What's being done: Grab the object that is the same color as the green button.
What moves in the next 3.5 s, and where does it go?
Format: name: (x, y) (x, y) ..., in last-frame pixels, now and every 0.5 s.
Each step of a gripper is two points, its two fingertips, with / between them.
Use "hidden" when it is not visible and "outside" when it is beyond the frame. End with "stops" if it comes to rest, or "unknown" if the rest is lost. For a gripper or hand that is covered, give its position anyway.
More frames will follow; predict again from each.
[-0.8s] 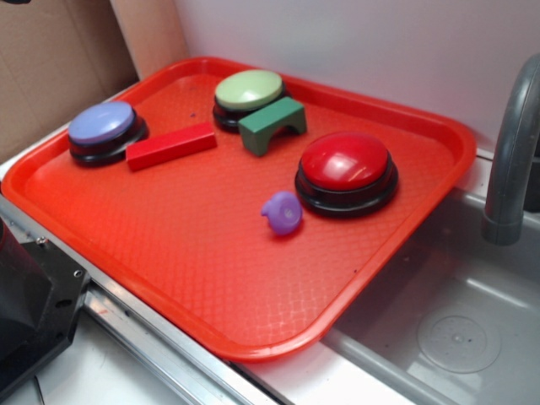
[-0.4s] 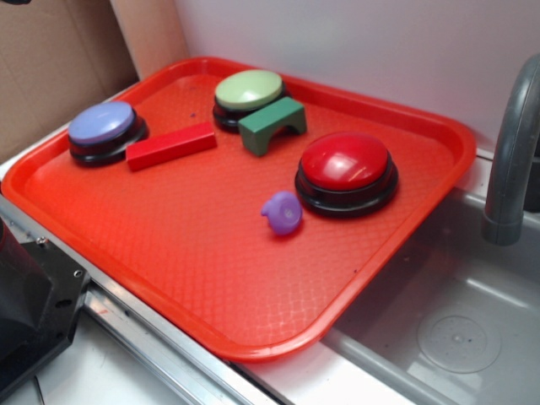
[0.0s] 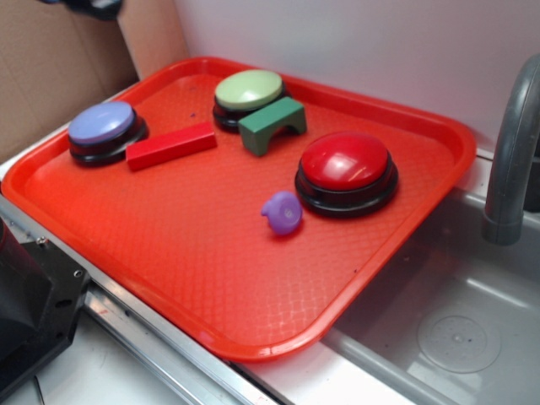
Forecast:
green arch block: (272, 124) (272, 124) (272, 124) (272, 124) (273, 125) (269, 126) (226, 110) (184, 94)
robot gripper: outside (156, 61)/(211, 71) (190, 96)/(249, 104) (223, 122)/(280, 131) (231, 136)/(285, 146) (230, 140)/(282, 152) (184, 123)/(231, 138) (140, 107)/(182, 124)

